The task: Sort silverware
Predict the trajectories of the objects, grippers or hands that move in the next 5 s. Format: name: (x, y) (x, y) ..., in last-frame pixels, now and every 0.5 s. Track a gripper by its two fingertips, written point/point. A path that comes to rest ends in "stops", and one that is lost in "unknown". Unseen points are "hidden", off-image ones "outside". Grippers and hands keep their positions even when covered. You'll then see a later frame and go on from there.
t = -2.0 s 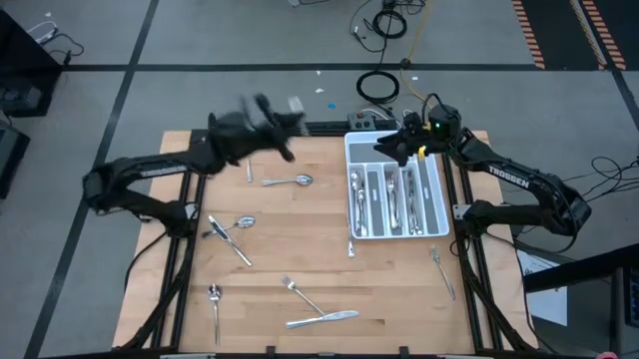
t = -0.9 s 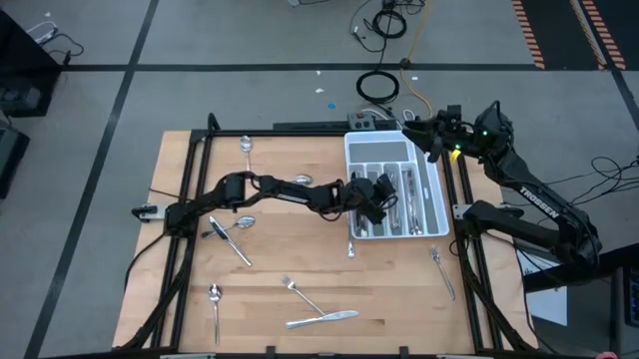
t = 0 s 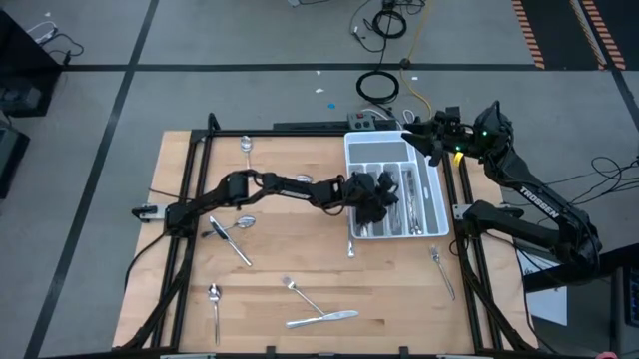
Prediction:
silver fork: (394, 203) (393, 204) (401, 202) (405, 200) (406, 199) (407, 197) (408, 191) (409, 179) stops
robot's left gripper: (399, 198)/(397, 200) (395, 199)/(393, 202) (401, 194)/(399, 196) (402, 193)/(401, 194) (402, 194)/(402, 194) (407, 195)/(407, 195) (409, 187)/(409, 187) (400, 172)/(400, 172) stops
robot's right gripper: (401, 133)/(403, 125) (401, 134)/(403, 127) (405, 166)/(413, 162) (391, 179)/(396, 173) (387, 184)/(390, 177) (384, 181)/(384, 174) (394, 165)/(398, 160) (404, 167)/(406, 164) (404, 169)/(406, 165) (399, 176)/(400, 174) (399, 178)/(399, 178)

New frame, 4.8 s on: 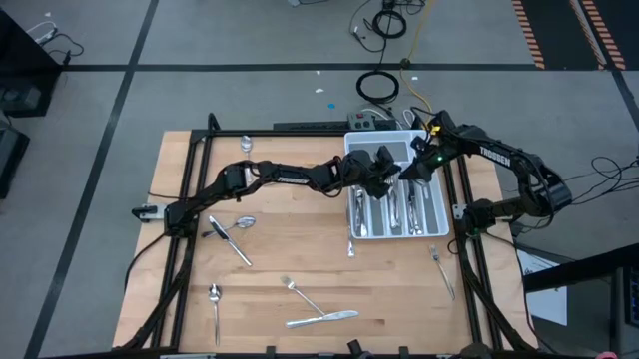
silver fork: (407, 177) (407, 176) (406, 171) (400, 164) (404, 185) (401, 193) (396, 198) stops
robot's left gripper: (401, 167)/(401, 167) (401, 168)/(400, 169) (401, 157)/(401, 159) (387, 120)/(389, 122) (382, 105)/(384, 107) (382, 106)/(384, 108) (382, 106)/(384, 108) (383, 107)/(384, 109) (382, 107)/(384, 109) (351, 143)/(352, 146) (287, 207)/(287, 210)
robot's right gripper: (398, 178)/(398, 177) (401, 177)/(401, 177) (400, 169)/(400, 169) (398, 170)/(398, 170) (399, 186)/(399, 186) (394, 197)/(394, 197) (393, 205)/(393, 205) (387, 204)/(393, 206) (400, 207)/(407, 206) (406, 188)/(413, 186) (407, 190)/(414, 186)

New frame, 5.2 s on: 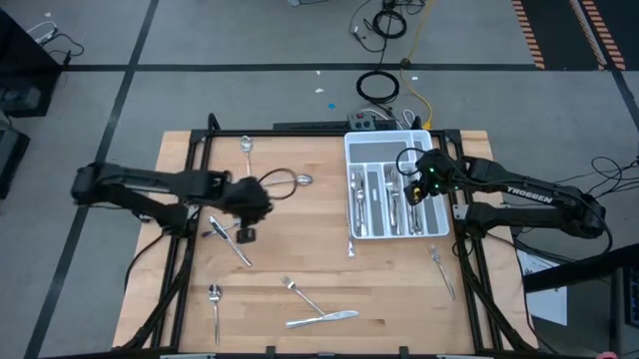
silver table knife: (230, 240) (230, 240) (230, 240) (230, 240) hidden hidden (243, 247) hidden (247, 249) (248, 248) hidden
robot's left gripper: (266, 215)/(266, 218) (256, 224)/(255, 227) (242, 224)/(244, 226) (229, 241)/(229, 241) (210, 223)/(210, 223) (228, 236)/(228, 236) (244, 237)/(246, 240) (255, 248)/(252, 256) (254, 247)/(247, 258) (253, 249)/(245, 258) (255, 250)/(254, 251)
robot's right gripper: (407, 190)/(414, 186) (399, 183)/(406, 181) (395, 180)/(402, 178) (368, 200)/(368, 200) (332, 213)/(332, 212) (330, 214)/(330, 214) (333, 215)/(333, 215) (333, 214)/(333, 214) (334, 215)/(334, 215) (340, 217)/(340, 217) (341, 217)/(341, 217)

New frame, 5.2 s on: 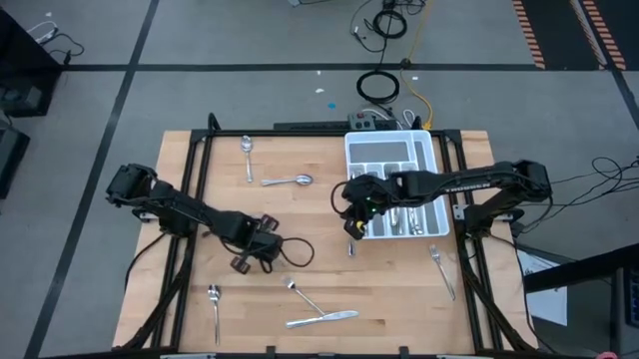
silver table knife: hidden hidden (279, 242) (280, 243) (283, 243) (286, 243) (285, 244) (285, 245) (286, 245) (293, 246) (300, 247)
robot's left gripper: (264, 249)/(263, 249) (270, 239)/(270, 239) (264, 207)/(264, 207) (251, 190)/(251, 190) (248, 191)/(248, 191) stops
robot's right gripper: (341, 216)/(341, 216) (346, 209)/(346, 208) (314, 231)/(316, 221) (283, 246)/(285, 235) (295, 249)/(297, 243) (297, 245)/(297, 245) (301, 224)/(302, 224) (305, 251)/(307, 240) (308, 257)/(309, 246) (325, 254)/(325, 254) (327, 256)/(327, 256)

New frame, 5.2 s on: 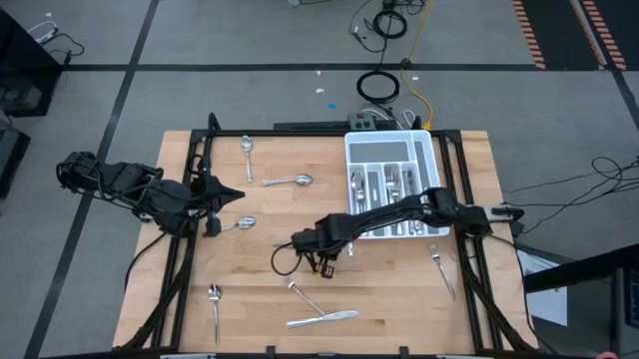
silver table knife: (303, 247) (304, 246) (306, 247) (306, 247) (306, 246) (307, 245) (320, 234) (357, 201) (402, 196) (412, 200) (412, 202)
robot's right gripper: (329, 252)/(329, 252) (323, 255)/(323, 251) (310, 252)/(311, 241) (318, 257)/(318, 247) (319, 251)/(319, 251) (312, 246)/(312, 246) (319, 234)/(319, 234) (357, 200)/(357, 200) (401, 195)/(401, 195) (414, 201)/(414, 201) (409, 203)/(418, 201)

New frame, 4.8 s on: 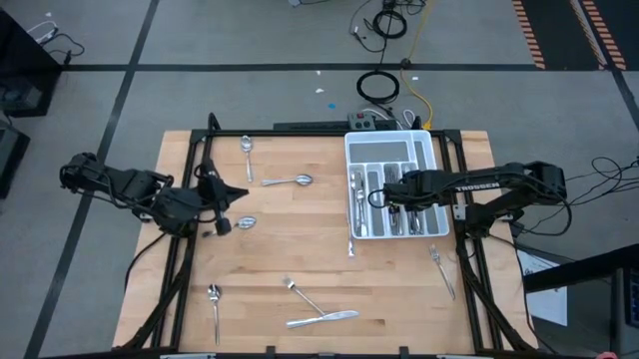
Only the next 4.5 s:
silver spoon: (289, 181) (289, 181) (289, 181) (289, 181) (289, 182) (289, 181) (293, 173) (308, 179) (310, 190) (310, 192)
robot's left gripper: (250, 192)/(250, 192) (256, 169)/(258, 172) (285, 168)/(286, 172) (299, 170)/(299, 173) (295, 175)/(295, 179) (293, 186)/(293, 186) (295, 172)/(296, 172) (312, 178)/(312, 178) (314, 189)/(314, 190) (315, 192)/(315, 193)
robot's right gripper: (413, 203)/(416, 202) (407, 204)/(419, 201) (404, 204)/(416, 200) (400, 203)/(411, 199) (400, 204)/(410, 198) (400, 204)/(410, 198) (386, 201)/(396, 195) (361, 182)/(366, 170) (346, 174)/(347, 158) (334, 187)/(333, 171)

